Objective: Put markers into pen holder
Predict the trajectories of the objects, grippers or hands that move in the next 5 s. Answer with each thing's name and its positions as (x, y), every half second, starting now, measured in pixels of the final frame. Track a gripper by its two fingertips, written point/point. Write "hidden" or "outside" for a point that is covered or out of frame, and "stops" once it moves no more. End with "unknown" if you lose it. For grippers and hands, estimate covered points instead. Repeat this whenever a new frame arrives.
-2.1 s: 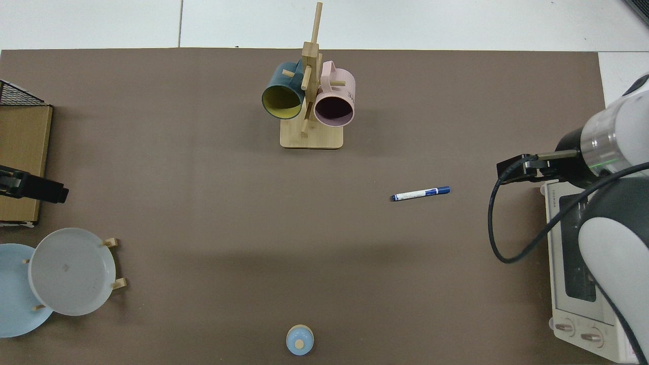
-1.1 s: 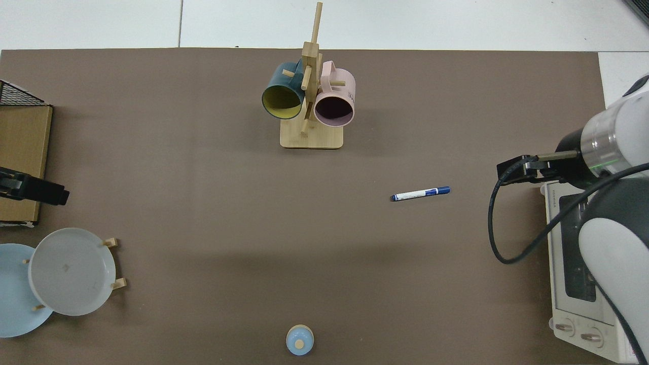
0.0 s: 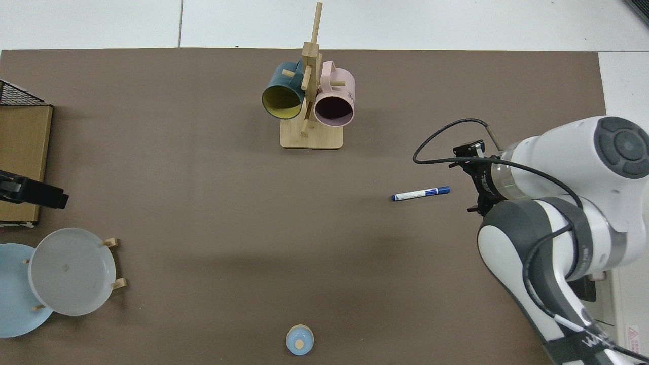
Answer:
white marker with blue cap: (421, 194) (421, 194) (421, 194) (421, 194) (421, 194) (423, 197) (438, 207) (430, 234) (386, 249) (297, 267) (238, 251)
left gripper: (67, 196)/(64, 206) (68, 197)/(65, 207) (69, 197)/(65, 208) (69, 197)/(65, 208) (69, 198)/(65, 209) (69, 198)/(65, 209) (69, 198)/(65, 209) (72, 198)/(67, 209) (86, 201)/(81, 212) (148, 212)/(140, 231) (213, 222)/(205, 261)
right gripper: (458, 163)/(469, 209) (450, 166)/(458, 209) (435, 175)/(439, 210) (431, 176)/(436, 209) (431, 184)/(434, 202) (435, 192)/(437, 199) (454, 201)/(457, 208) (450, 226)/(452, 234) (407, 242)/(408, 250) (319, 262)/(320, 270) (262, 248)/(262, 256)

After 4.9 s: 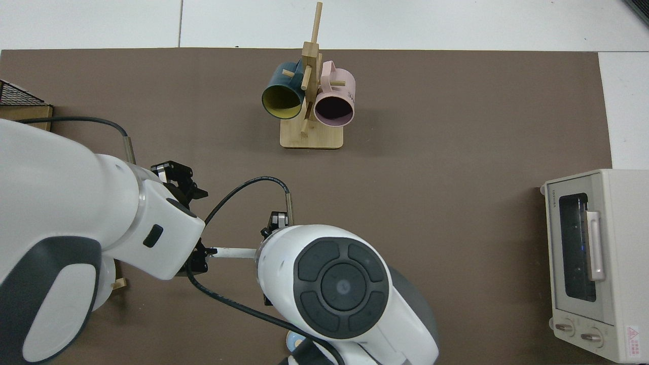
white marker with blue cap: (237, 252) (241, 245) (242, 241) (244, 232) (242, 229) (226, 221) (178, 203) (98, 189) hidden hidden hidden
left gripper: (207, 221)/(199, 262) (234, 224)/(227, 260) (241, 229)/(236, 251) (241, 229)/(239, 236) (240, 226)/(238, 233) (221, 218)/(221, 226) (171, 202)/(172, 209) (91, 187)/(93, 195) outside outside outside
right gripper: (262, 249)/(262, 258) (262, 242)/(262, 250) (263, 238)/(263, 246) (266, 227)/(266, 237) (265, 214)/(264, 245) (308, 194)/(310, 243) (410, 164)/(414, 193) (460, 168)/(463, 189) (477, 179)/(480, 198) (490, 185)/(493, 202) (501, 183)/(506, 200)

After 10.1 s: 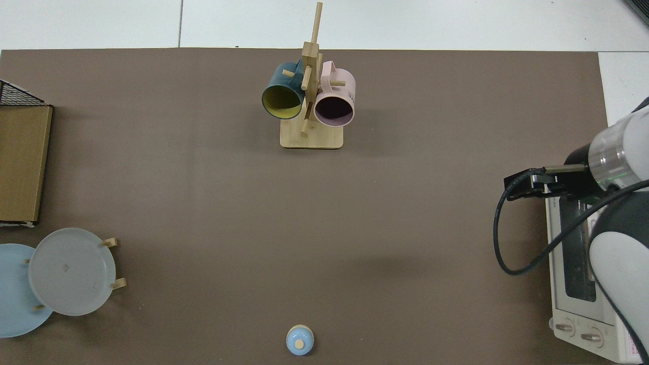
left gripper: outside outside outside outside outside outside outside (100, 210)/(94, 222) (102, 202)/(97, 214) (103, 196)/(98, 208) (112, 197)/(106, 210)

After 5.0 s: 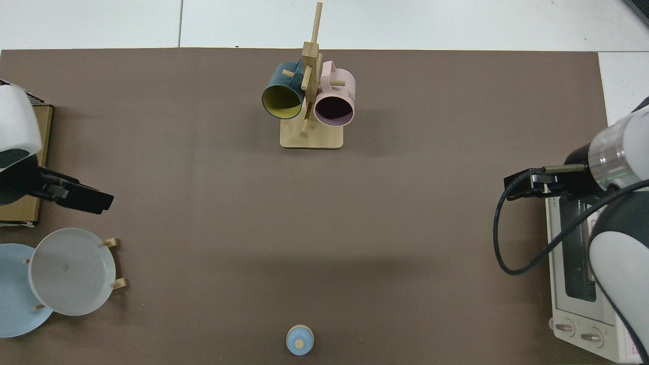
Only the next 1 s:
left gripper: (113, 197)/(107, 210) (101, 189)/(98, 201) (90, 185)/(87, 197)

